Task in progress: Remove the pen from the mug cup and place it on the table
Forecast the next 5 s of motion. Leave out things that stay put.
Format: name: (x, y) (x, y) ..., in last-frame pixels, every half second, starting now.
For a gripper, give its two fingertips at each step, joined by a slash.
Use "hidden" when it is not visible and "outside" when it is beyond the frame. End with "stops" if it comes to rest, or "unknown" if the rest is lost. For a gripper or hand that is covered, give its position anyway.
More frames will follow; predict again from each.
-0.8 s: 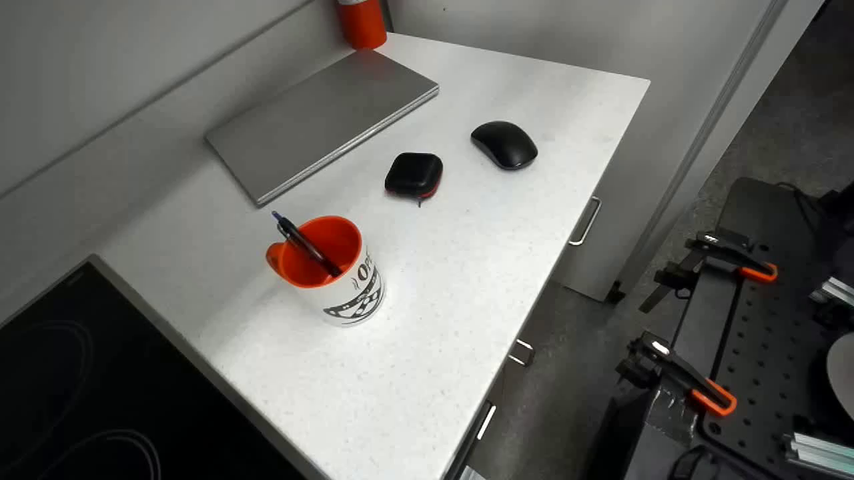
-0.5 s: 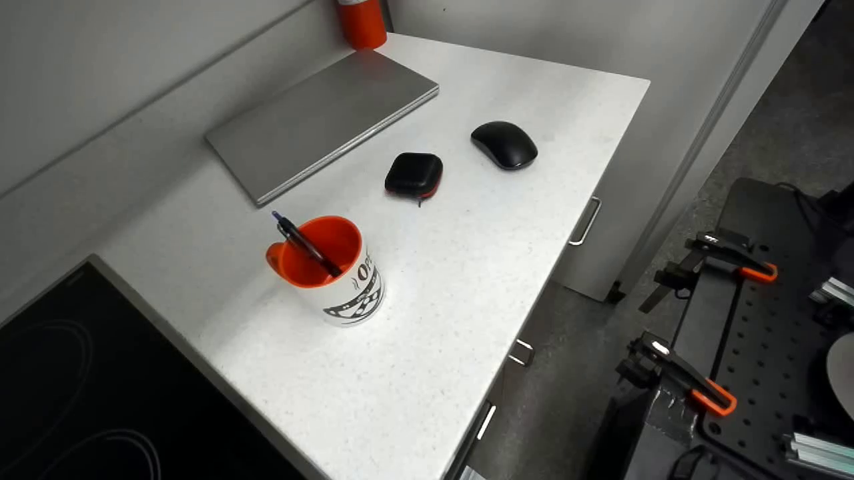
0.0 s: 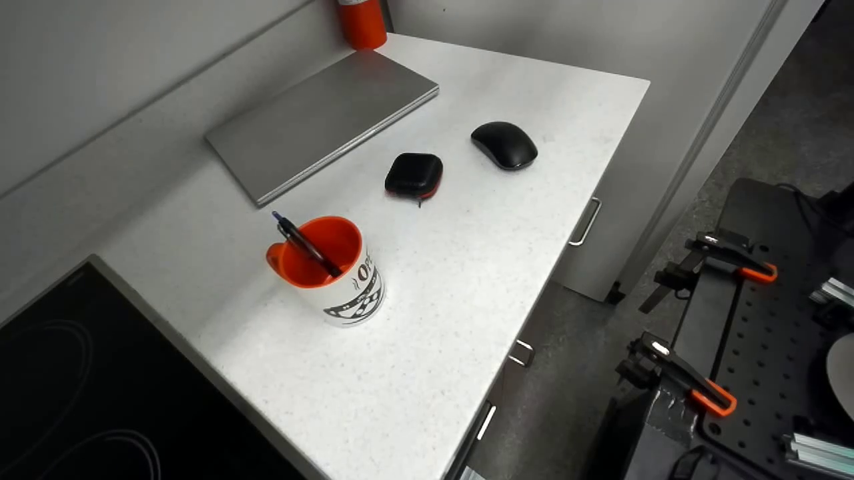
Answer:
black pen: (316, 256) (316, 256) (316, 256) (316, 256) (316, 256) (316, 256) (316, 256) (316, 256) (316, 256) (312, 246) (305, 229)
gripper: outside outside outside (403, 68)/(358, 100) (331, 142)/(276, 184) (323, 143)/(267, 185) (322, 168)/(272, 218) (300, 187)/(251, 243) (298, 204)/(258, 253) (283, 227)/(271, 243) (279, 220)/(274, 228)

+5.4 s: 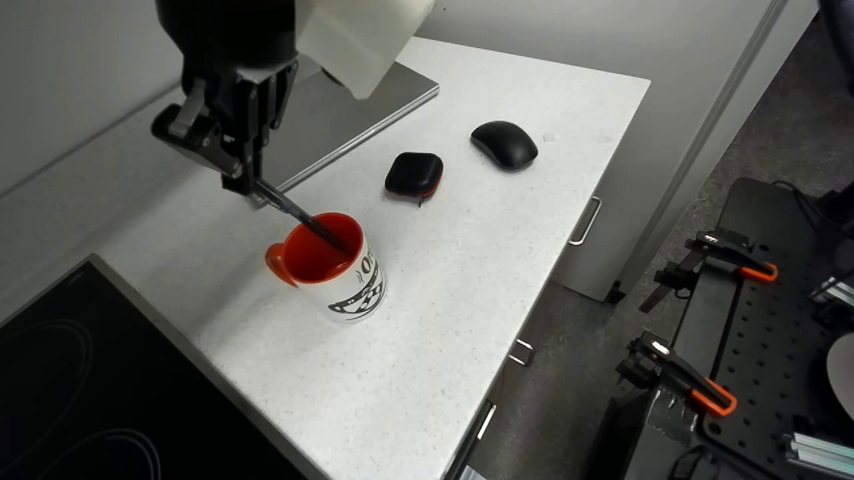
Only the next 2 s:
black pen: (299, 216) (378, 185) (453, 163) (482, 188) (483, 192)
gripper: (248, 180)/(241, 188) (306, 108)/(299, 116) (415, 141)/(411, 148) (447, 172)/(443, 178) (452, 157)/(439, 171)

